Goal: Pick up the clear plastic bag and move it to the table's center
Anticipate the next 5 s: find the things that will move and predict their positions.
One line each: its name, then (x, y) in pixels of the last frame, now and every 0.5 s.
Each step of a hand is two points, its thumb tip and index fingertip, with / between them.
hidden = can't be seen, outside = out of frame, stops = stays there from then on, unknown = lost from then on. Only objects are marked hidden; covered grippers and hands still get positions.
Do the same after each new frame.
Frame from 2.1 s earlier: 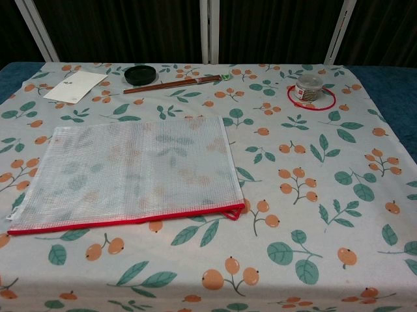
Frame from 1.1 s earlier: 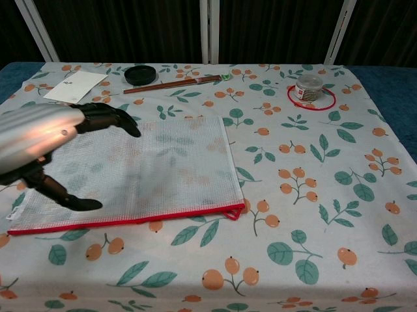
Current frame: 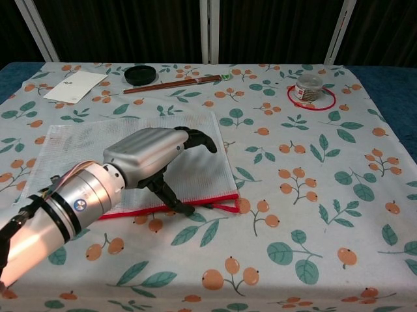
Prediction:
clear mesh plastic bag with red zipper: (128, 167) (105, 151) (105, 151) (105, 151) (105, 151) (105, 151) (104, 151) (96, 146) (79, 140) (74, 138) (72, 136)
left robot hand: (194, 211)/(215, 152) (177, 186)/(190, 140) (204, 188)/(216, 162) (213, 192)/(226, 177) (215, 193)/(222, 183) (215, 190)/(216, 186) (205, 175)/(203, 170) (162, 114)/(158, 109) (112, 63)/(106, 59) (87, 49)/(81, 44) (72, 43)/(66, 39)
right robot hand: outside outside outside outside outside outside outside outside (275, 50)/(271, 1) (171, 68)/(153, 12) (126, 82)/(100, 36)

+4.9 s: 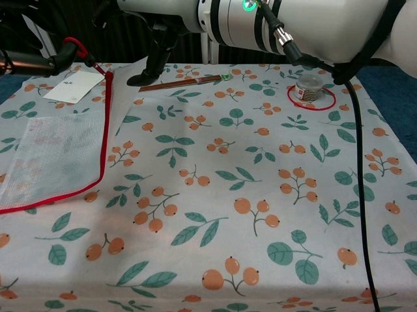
clear mesh plastic bag with red zipper: (72, 136) (71, 135) (74, 131) (89, 102) (104, 81) (113, 61) (141, 47) (175, 46) (206, 53) (229, 60) (253, 145)
left robot hand: (74, 44)/(67, 40) (66, 41)/(59, 37) (60, 41)/(53, 36) (58, 42)/(51, 38) (68, 53)/(60, 50) (71, 76)/(63, 73) (83, 125)/(76, 121) (98, 150)/(93, 145) (100, 156)/(97, 144) (96, 156)/(100, 120) (51, 105)/(48, 36)
right robot hand: (128, 82)/(100, 29) (119, 83)/(102, 66) (113, 72)/(104, 59) (104, 20)/(104, 14) (110, 0)/(108, 0) outside outside outside outside outside (307, 77)/(291, 73)

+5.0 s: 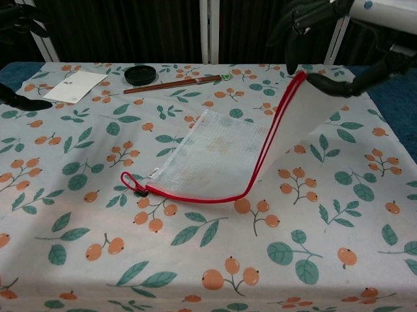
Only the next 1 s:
clear mesh plastic bag with red zipper: (253, 145) (269, 166) (269, 178)
right robot hand: (307, 77)/(291, 73) (379, 153)/(331, 84) outside

